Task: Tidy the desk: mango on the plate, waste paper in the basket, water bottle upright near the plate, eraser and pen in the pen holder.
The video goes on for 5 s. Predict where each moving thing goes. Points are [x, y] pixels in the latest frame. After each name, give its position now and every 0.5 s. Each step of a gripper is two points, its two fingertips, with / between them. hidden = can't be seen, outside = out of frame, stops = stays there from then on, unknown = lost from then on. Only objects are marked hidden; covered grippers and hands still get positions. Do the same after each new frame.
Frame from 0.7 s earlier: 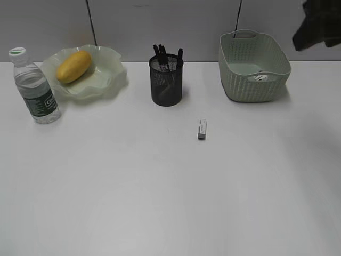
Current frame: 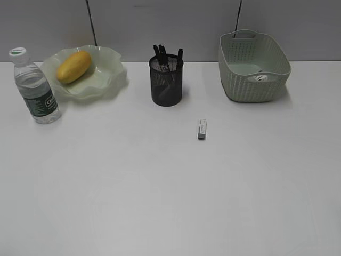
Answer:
small grey and white eraser: [202, 129] [202, 129] [202, 129] [202, 129] [202, 129] [202, 129] [202, 129] [202, 129] [202, 129] [200, 129] [199, 111]
robot's left gripper: outside outside outside outside [111, 70]/[132, 73] [173, 95]/[194, 100] [190, 114]/[210, 117] [188, 121]/[207, 124] [191, 122]/[210, 125] [192, 125]/[206, 128] [202, 118]/[209, 119]

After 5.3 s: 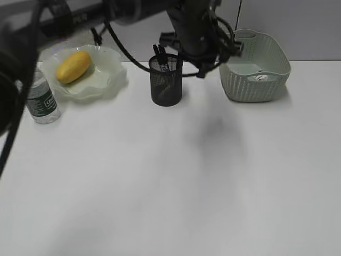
small grey and white eraser: [202, 71] [165, 42] hidden hidden hidden hidden hidden hidden hidden hidden hidden
robot's left gripper: [202, 62]/[209, 63] [157, 19]/[164, 19] [161, 53]/[170, 53] [148, 32]/[169, 33] outside [26, 24]/[51, 33] outside outside stops

